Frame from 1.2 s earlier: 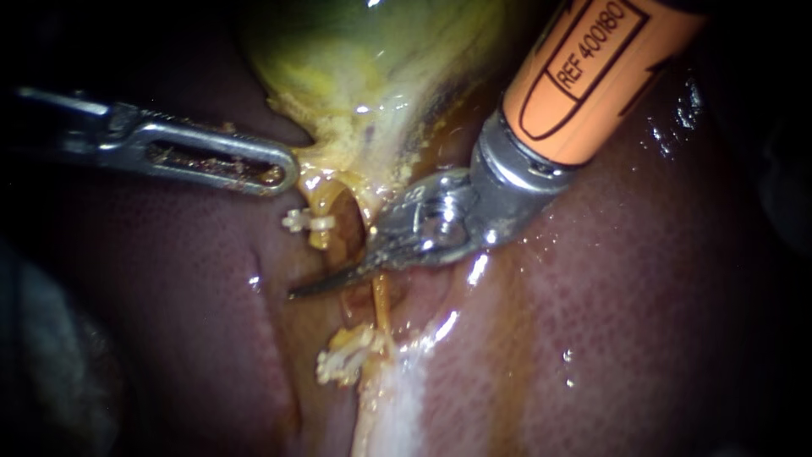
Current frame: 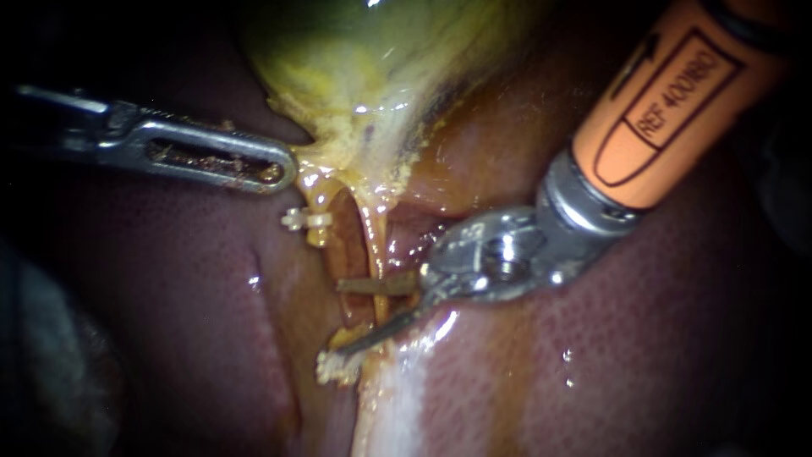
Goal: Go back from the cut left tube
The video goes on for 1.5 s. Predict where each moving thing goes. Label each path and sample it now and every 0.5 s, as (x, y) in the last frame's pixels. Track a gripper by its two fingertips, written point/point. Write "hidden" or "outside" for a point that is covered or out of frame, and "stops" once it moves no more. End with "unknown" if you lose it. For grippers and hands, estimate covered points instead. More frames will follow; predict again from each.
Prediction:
left gripper: (296, 166)/(292, 176) (296, 166)/(292, 176) (311, 176)/(307, 187) (337, 193)/(332, 204)
right gripper: (336, 286)/(339, 354) (438, 252)/(436, 331) (493, 230)/(489, 312) (516, 216)/(513, 297)

